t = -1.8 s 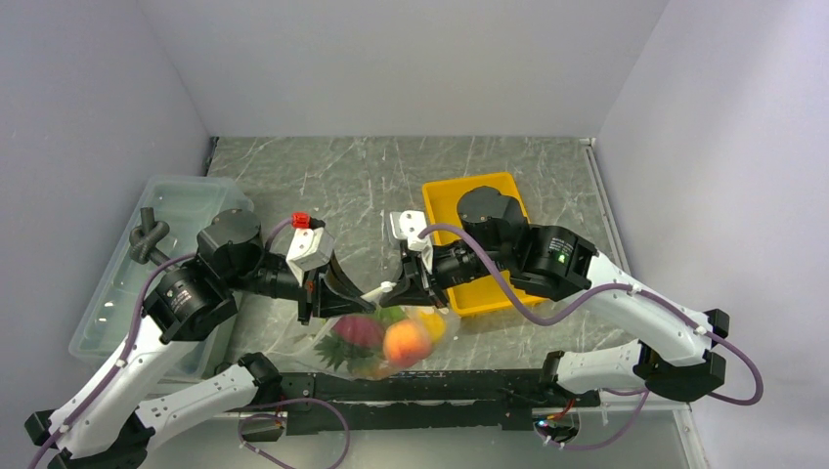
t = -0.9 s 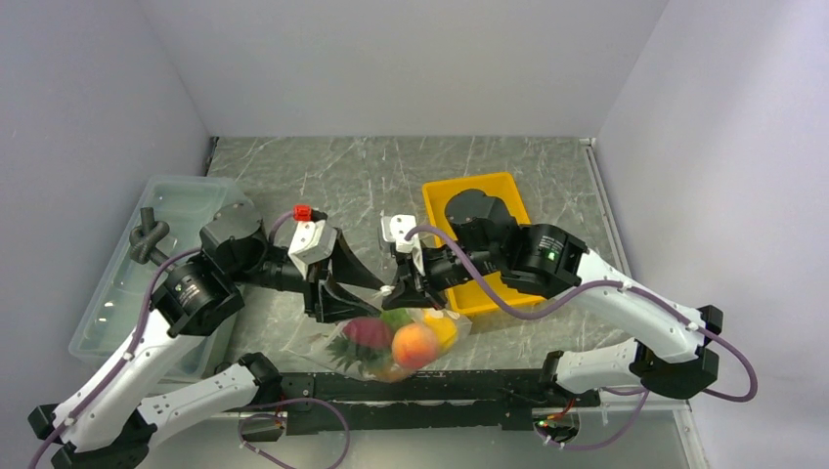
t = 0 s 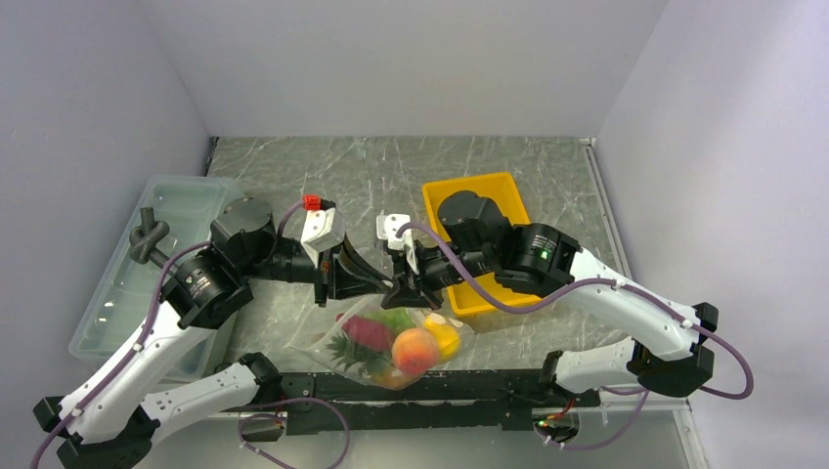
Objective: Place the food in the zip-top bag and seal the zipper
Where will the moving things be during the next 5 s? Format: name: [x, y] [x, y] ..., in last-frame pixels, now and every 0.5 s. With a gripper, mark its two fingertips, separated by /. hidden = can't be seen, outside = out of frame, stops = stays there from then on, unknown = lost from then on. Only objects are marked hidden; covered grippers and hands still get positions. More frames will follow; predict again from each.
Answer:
clear zip-top bag of toy fruit: [386, 342] [389, 328] [398, 325] [409, 321] [419, 306] [437, 286] [454, 268] [462, 260] [462, 258] [444, 264] [428, 279]
robot's left gripper: [389, 286]/[389, 286] [388, 286]/[388, 286] [387, 286]/[387, 286] [388, 286]/[388, 286] [385, 287]/[385, 287] [384, 288]/[384, 288] [380, 284]/[380, 284] [379, 283]/[379, 283] [378, 281]/[378, 284] [370, 260]/[379, 286] [364, 234]/[381, 270]
robot's right gripper: [383, 303]/[383, 303] [385, 295]/[385, 295] [394, 288]/[394, 288] [411, 277]/[411, 277] [430, 262]/[430, 262] [454, 237]/[454, 237] [474, 213]/[474, 213] [497, 204]/[497, 204] [491, 203]/[491, 203] [458, 212]/[458, 212] [430, 239]/[430, 239]

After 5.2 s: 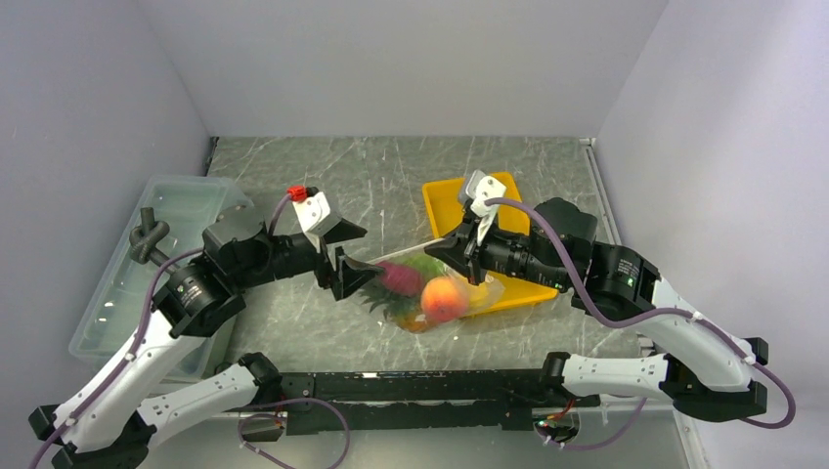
clear zip-top bag of toy fruit: [425, 286] [414, 294] [409, 295] [408, 295] [402, 289] [386, 274] [377, 246] [365, 228] [352, 211] [342, 198] [350, 213]
robot's left gripper: [367, 232]/[384, 268] [385, 242]/[395, 279] [392, 257]/[397, 281] [394, 269]/[395, 277] [393, 271]/[393, 271] [380, 257]/[380, 257] [368, 228]/[368, 228] [352, 204]/[352, 204] [344, 180]/[344, 180] [339, 177]/[339, 177] [370, 205]/[370, 205]
robot's right gripper: [426, 247]/[426, 247] [414, 256]/[414, 256] [411, 256]/[411, 256] [410, 250]/[410, 250] [410, 249]/[412, 245] [425, 246]/[444, 221] [436, 253]/[457, 230] [437, 267]/[458, 245] [441, 275]/[461, 252] [450, 278]/[470, 254] [456, 281]/[478, 255]

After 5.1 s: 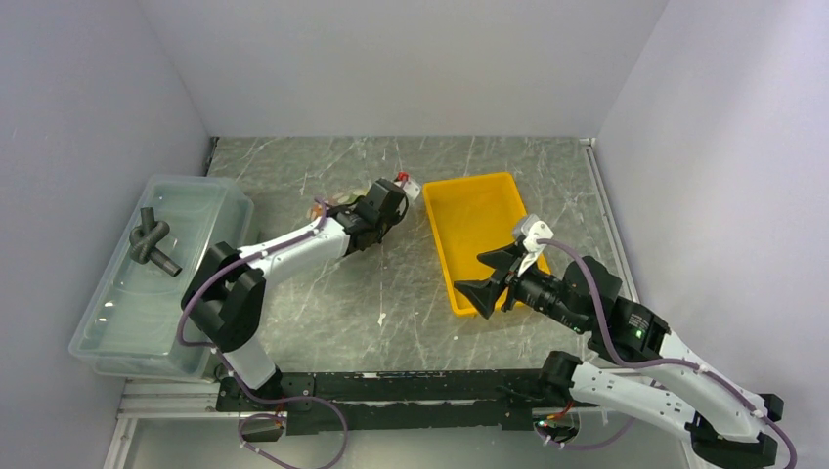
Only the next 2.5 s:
clear zip-top bag of toy fruit: [352, 218] [353, 238] [364, 245] stops
robot's left gripper: [371, 220]/[371, 220] [377, 248]/[381, 251] [379, 256]/[391, 264] [352, 253]/[387, 274] [333, 262]/[370, 282] [316, 250]/[355, 270]
robot's right gripper: [454, 281]/[476, 256] [447, 281]/[470, 257] [449, 276]/[475, 254] [449, 272]/[479, 252] [460, 254]/[493, 242] [481, 242]/[516, 236]

